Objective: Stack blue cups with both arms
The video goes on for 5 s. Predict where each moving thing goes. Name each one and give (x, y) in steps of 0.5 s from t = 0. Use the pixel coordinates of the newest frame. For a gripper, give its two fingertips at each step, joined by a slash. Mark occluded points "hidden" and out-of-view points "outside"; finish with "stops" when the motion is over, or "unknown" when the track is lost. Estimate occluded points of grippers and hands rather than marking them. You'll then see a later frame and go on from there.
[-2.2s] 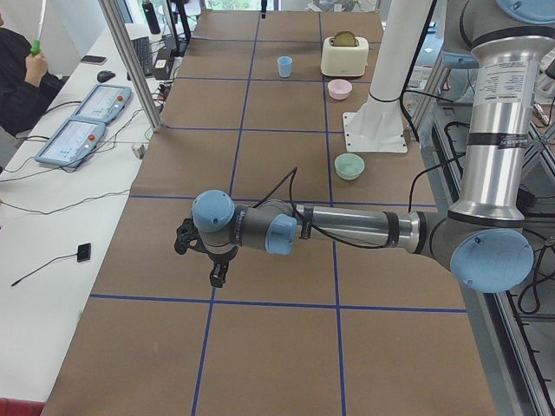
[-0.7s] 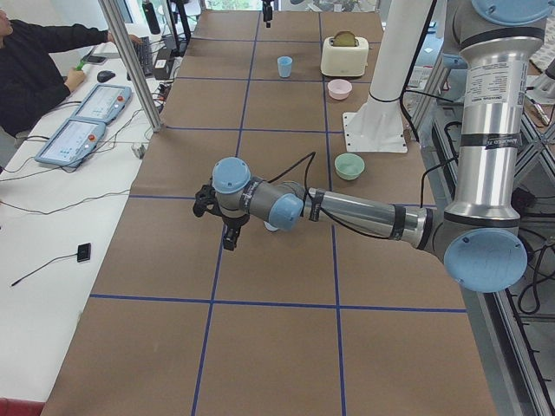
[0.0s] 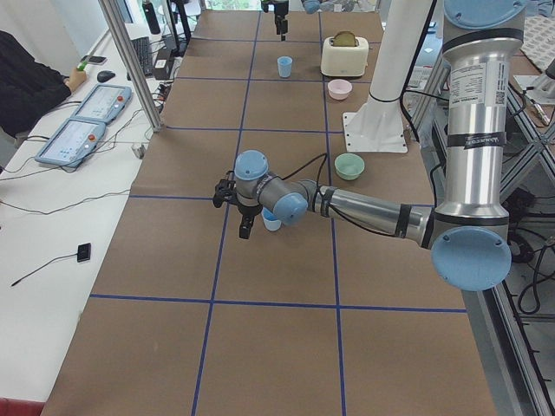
light blue cup: (273, 219) (273, 219) (273, 219) (274, 218) (274, 217) (274, 209) (272, 181) (270, 153) (277, 133) (280, 125) (279, 122)
robot's left gripper: (246, 236)/(253, 213) (253, 233)/(259, 211) (262, 232)/(268, 210) (269, 231)/(274, 213) (273, 226)/(274, 219) (273, 219)/(273, 218) (271, 193)/(271, 192) (270, 157)/(270, 157) (279, 133)/(278, 133) (282, 128)/(282, 127) (281, 125)/(281, 125)
robot's right gripper: (283, 41)/(279, 35) (286, 48)/(281, 43) (286, 50)/(282, 44) (287, 54)/(282, 48) (287, 56)/(281, 50) (286, 57)/(281, 51) (287, 60)/(281, 54) (286, 63)/(281, 57) (285, 63)/(283, 60) (283, 60)/(283, 60) (274, 54)/(274, 54)

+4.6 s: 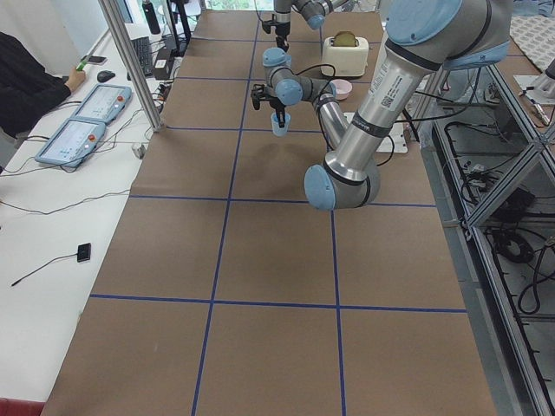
light blue cup: (284, 64) hidden hidden (259, 50) (259, 56) hidden hidden hidden (280, 115) (279, 117) (278, 120)
robot's left gripper: (282, 127)/(282, 127) (281, 125)/(281, 125) (280, 125)/(280, 125) (281, 126)/(281, 122) (278, 126)/(278, 111) (268, 132)/(271, 116) (263, 139)/(268, 123) stops
robot's right gripper: (282, 60)/(282, 60) (271, 53)/(271, 52) (260, 43)/(260, 43) (258, 43)/(258, 43) (259, 53)/(259, 53) (263, 69)/(263, 69) (271, 86)/(271, 86) (279, 97)/(279, 97) (280, 99)/(280, 99) stops

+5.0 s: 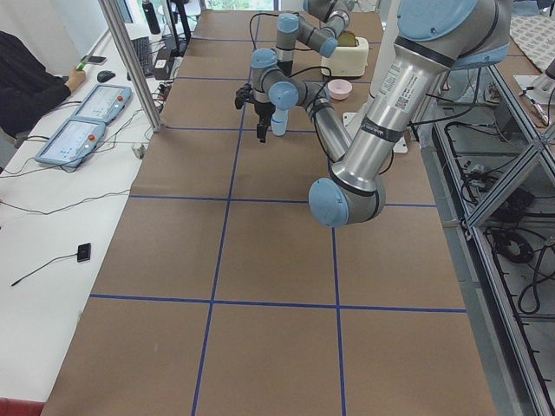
robot's left gripper: (263, 142)/(268, 127) (263, 144)/(268, 128) (261, 144)/(266, 129) (251, 147)/(258, 131) (232, 166)/(243, 148) (212, 202)/(227, 182) (206, 234)/(223, 212) (208, 249)/(223, 225) (215, 257)/(228, 231) (217, 259)/(230, 232) (232, 278)/(242, 251)
robot's right gripper: (279, 103)/(279, 103) (279, 104)/(278, 101) (270, 91)/(268, 84) (251, 65)/(251, 58) (246, 53)/(246, 45) (250, 42)/(249, 34) (253, 26)/(252, 19) (256, 14)/(255, 7) (263, 12)/(263, 5) stops

